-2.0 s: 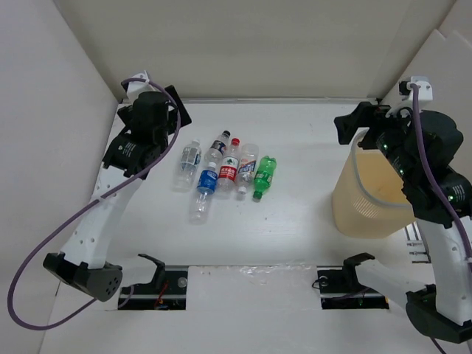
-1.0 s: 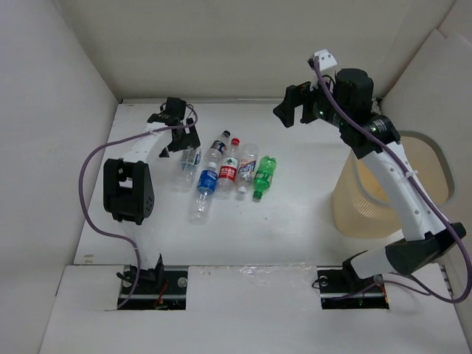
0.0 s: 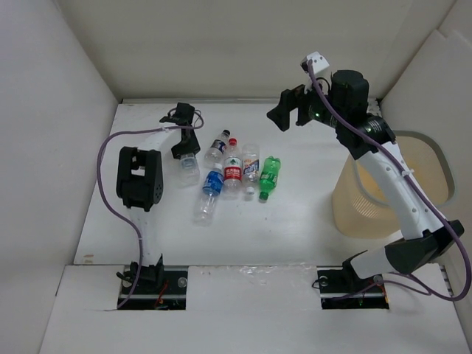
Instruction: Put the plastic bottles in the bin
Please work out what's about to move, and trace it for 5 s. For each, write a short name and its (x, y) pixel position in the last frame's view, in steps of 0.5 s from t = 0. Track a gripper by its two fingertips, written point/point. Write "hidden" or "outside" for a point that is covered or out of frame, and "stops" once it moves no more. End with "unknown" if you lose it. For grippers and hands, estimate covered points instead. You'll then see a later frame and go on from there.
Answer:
clear bottle with blue-green label: (188, 160) (176, 124) (202, 77) (220, 93) (262, 87) (353, 81) (413, 152) (381, 203) stops
robot's left gripper: (183, 158)/(192, 155) (168, 121)/(179, 116) (202, 70)/(212, 68) (224, 84)/(229, 85) (225, 80)/(230, 84) (195, 65)/(210, 60) (187, 118)/(208, 108) (202, 165)/(228, 160) (198, 189)/(224, 182) (198, 190)/(220, 183) (206, 190)/(212, 188)
robot's right gripper: (268, 114)/(290, 101) (259, 117)/(276, 103) (251, 111)/(265, 96) (220, 122)/(227, 105) (213, 120)/(217, 110) (326, 104)/(341, 103) (394, 144)/(420, 166) (384, 130)/(414, 147) (334, 138)/(360, 140) (325, 139)/(350, 136) (322, 142)/(347, 137)

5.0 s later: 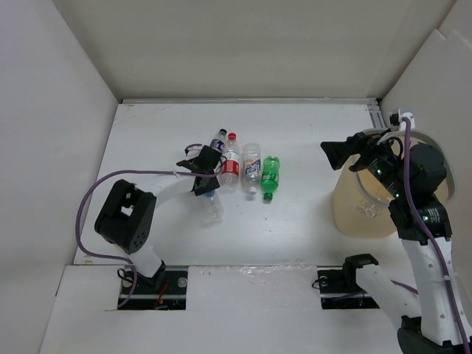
blue-label bottle with white cap: (209, 192) (221, 152) (237, 115) (255, 109) (361, 99) (403, 154) (378, 187) (376, 190) (376, 190) (376, 190) hidden
small bottle with black cap: (215, 148) (215, 148) (215, 148) (215, 148) (215, 148) (215, 148) (215, 148) (215, 148) (214, 147) (210, 140) (213, 121)
red-label bottle with red cap: (230, 163) (230, 163) (230, 163) (230, 163) (230, 163) (230, 163) (230, 163) (230, 163) (230, 163) (227, 162) (220, 161)
robot's left gripper: (205, 190)/(212, 188) (209, 130)/(220, 126) (242, 100)/(252, 102) (254, 103)/(265, 108) (215, 74)/(246, 67) (219, 111)/(249, 106) (210, 119)/(237, 119) (191, 130)/(215, 128) (203, 142)/(225, 140) (205, 142)/(214, 141) (209, 95)/(221, 91)
robot's right gripper: (322, 142)/(347, 137) (282, 155)/(294, 138) (249, 158)/(253, 136) (232, 139)/(232, 134) (327, 115)/(341, 114) (391, 145)/(419, 166) (389, 133)/(419, 151) (346, 137)/(374, 144) (342, 135)/(370, 141) (335, 138)/(362, 139) (274, 146)/(287, 135)

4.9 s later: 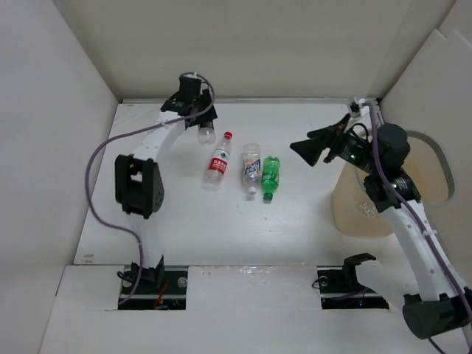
small bottle with black cap: (206, 124) (237, 114) (256, 109) (298, 105) (409, 139) (371, 199) (367, 204) stops
red-label bottle with red cap: (218, 161) (225, 162) (227, 162) (220, 161) (220, 161) (228, 163) (224, 161) (223, 157) (219, 103) (233, 95) (238, 98)
robot's left gripper: (203, 120)/(215, 117) (240, 87)/(247, 88) (268, 100)/(274, 101) (252, 73)/(268, 71) (194, 104)/(220, 92) (203, 130)/(230, 121) (210, 151)/(234, 147) (220, 153)/(227, 151) (214, 110)/(222, 107) (241, 77)/(246, 79) (250, 87)/(253, 90)
robot's right gripper: (291, 144)/(307, 134) (257, 132)/(266, 120) (242, 122)/(250, 114) (268, 113)/(276, 109) (382, 135)/(398, 146) (398, 138)/(424, 161) (365, 129)/(394, 138) (345, 131)/(373, 133) (283, 137)/(297, 124) (251, 137)/(257, 119) (218, 125)/(220, 116)

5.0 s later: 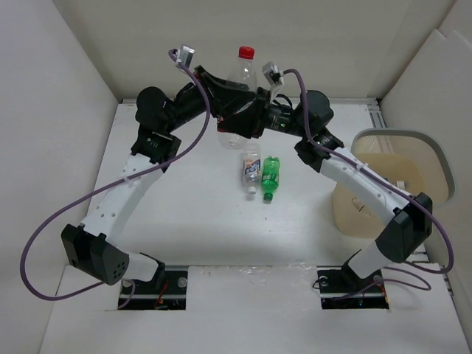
red-label bottle with red cap: (238, 98) (358, 100) (409, 144) (381, 170) hidden hidden hidden (402, 200) (402, 200) hidden hidden
clear bottle with orange-blue label: (251, 169) (251, 169) (251, 169) (251, 169) (251, 169) (250, 167) (235, 135) (253, 131) (275, 128) (346, 136) (383, 180)
robot's left gripper: (249, 86)/(255, 91) (217, 83)/(240, 79) (223, 122)/(249, 114) (230, 154)/(254, 149) (239, 156)/(262, 151) (244, 156)/(254, 153) (228, 119)/(240, 114) (255, 107)/(265, 105) (256, 107)/(274, 104) (227, 102)/(251, 93) (256, 146)/(282, 142)
robot's right gripper: (219, 122)/(220, 118) (325, 111)/(336, 110) (396, 132)/(423, 154) (408, 126)/(435, 150) (373, 127)/(401, 143) (361, 127)/(390, 138) (291, 138)/(308, 130) (245, 143)/(261, 136) (241, 134)/(252, 131) (350, 122)/(367, 126) (400, 137)/(426, 161)

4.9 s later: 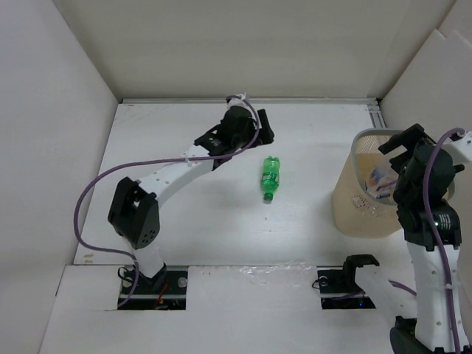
clear bottle with orange-blue label: (383, 179) (382, 184) (380, 188) (380, 191) (380, 191) (380, 191) (380, 191) (381, 192) (381, 189) hidden (381, 189)
green bottle: (270, 178) (268, 176) (266, 174) (253, 151) (252, 127) (254, 127) (283, 120) (364, 153) (387, 191) (385, 197) (385, 197)
robot's left gripper: (248, 139)/(273, 134) (259, 159)/(284, 158) (265, 170)/(276, 170) (249, 142)/(261, 139) (250, 93)/(260, 95) (258, 109)/(268, 112) (236, 95)/(258, 97) (217, 96)/(242, 91) (208, 101)/(237, 92) (169, 124)/(199, 110) (127, 166)/(154, 155)
robot's right gripper: (396, 136)/(422, 159) (405, 132)/(431, 156) (378, 133)/(403, 150) (318, 141)/(339, 134) (263, 153)/(272, 137) (231, 136)/(237, 126) (254, 128)/(262, 119) (395, 121)/(411, 137) (402, 123)/(429, 147) (258, 140)/(287, 132) (226, 193)/(252, 175)

